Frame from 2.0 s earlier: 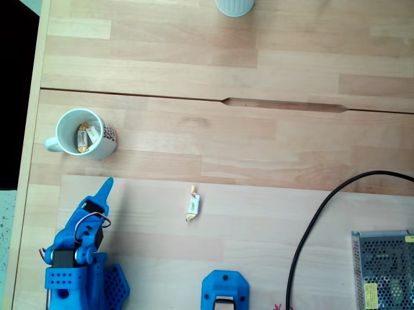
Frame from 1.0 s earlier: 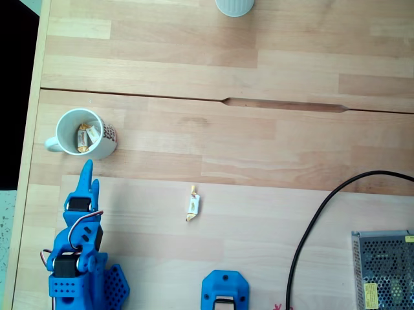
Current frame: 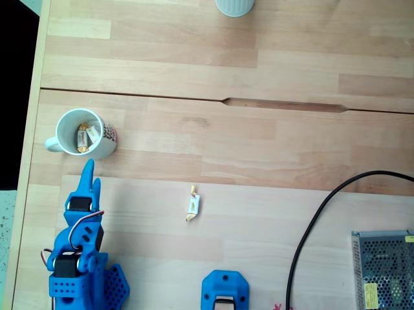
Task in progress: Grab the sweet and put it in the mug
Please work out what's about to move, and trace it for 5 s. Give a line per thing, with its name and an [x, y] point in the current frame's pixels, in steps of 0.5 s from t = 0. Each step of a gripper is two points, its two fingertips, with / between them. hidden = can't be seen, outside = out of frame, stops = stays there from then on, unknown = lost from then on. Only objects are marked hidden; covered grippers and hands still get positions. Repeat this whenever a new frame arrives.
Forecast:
gripper: [99, 178]/[94, 165] [95, 168]/[89, 157] [90, 149]/[82, 142] [85, 147]/[77, 139] [82, 143]/[74, 132] [101, 126]/[95, 113] [157, 137]/[156, 126] [181, 150]/[183, 140] [175, 173]/[185, 163] [160, 194]/[178, 189] [152, 197]/[172, 198]

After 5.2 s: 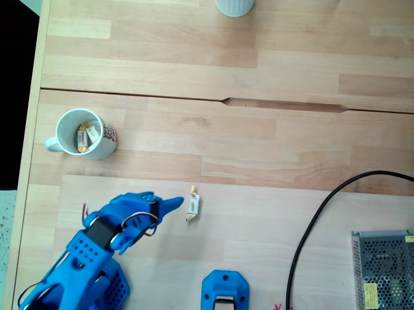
gripper: [155, 193]/[174, 193] [159, 190]/[178, 190] [156, 196]/[175, 196] [178, 213]/[198, 218] [172, 218]/[192, 223] [185, 208]/[205, 213] [175, 213]/[194, 216] [170, 205]/[190, 207] [179, 197]/[199, 199] [181, 196]/[201, 197] [186, 203]/[205, 206]

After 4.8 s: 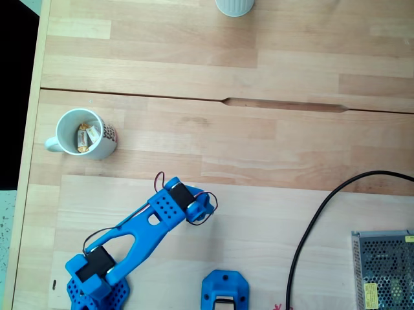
wrapped white and gold sweet: hidden hidden hidden hidden hidden hidden [193, 204] hidden hidden [201, 175] [193, 143]
gripper: [186, 202]/[205, 205] [184, 205]/[203, 207] [183, 205]/[202, 208] [183, 205]/[202, 208] [183, 205]/[202, 208] [183, 206]/[202, 208] [187, 203]/[205, 205] [187, 202]/[191, 202] [187, 199]/[191, 199] [199, 181]/[203, 181] [194, 142]/[198, 142]

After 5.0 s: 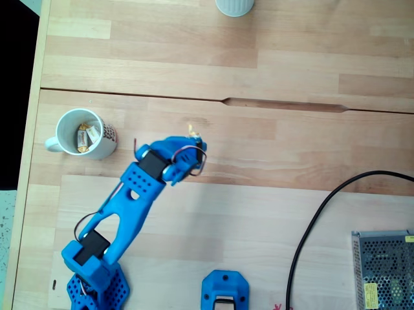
wrapped white and gold sweet: [193, 143] [176, 134] [166, 136] [146, 127] [122, 120] [99, 120] [77, 121] [64, 121] [66, 122] [72, 125] [87, 127]
gripper: [194, 142]/[198, 142] [177, 132]/[181, 132] [166, 135]/[170, 134] [147, 126]/[151, 125] [125, 119]/[129, 117] [101, 112]/[104, 109] [70, 117]/[72, 114] [60, 119]/[62, 116] [60, 119]/[62, 116] [60, 119]/[65, 112] [61, 119]/[70, 107]

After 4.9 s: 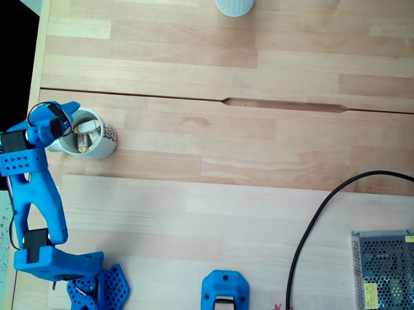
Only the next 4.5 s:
gripper: [61, 119]/[70, 107] [61, 119]/[63, 116] [82, 111]/[83, 110] [76, 129]/[77, 128] [69, 139]/[69, 138] [75, 152]/[76, 151] [95, 146]/[95, 146] [122, 169]/[122, 168] [115, 173]/[115, 173] [101, 173]/[101, 173]

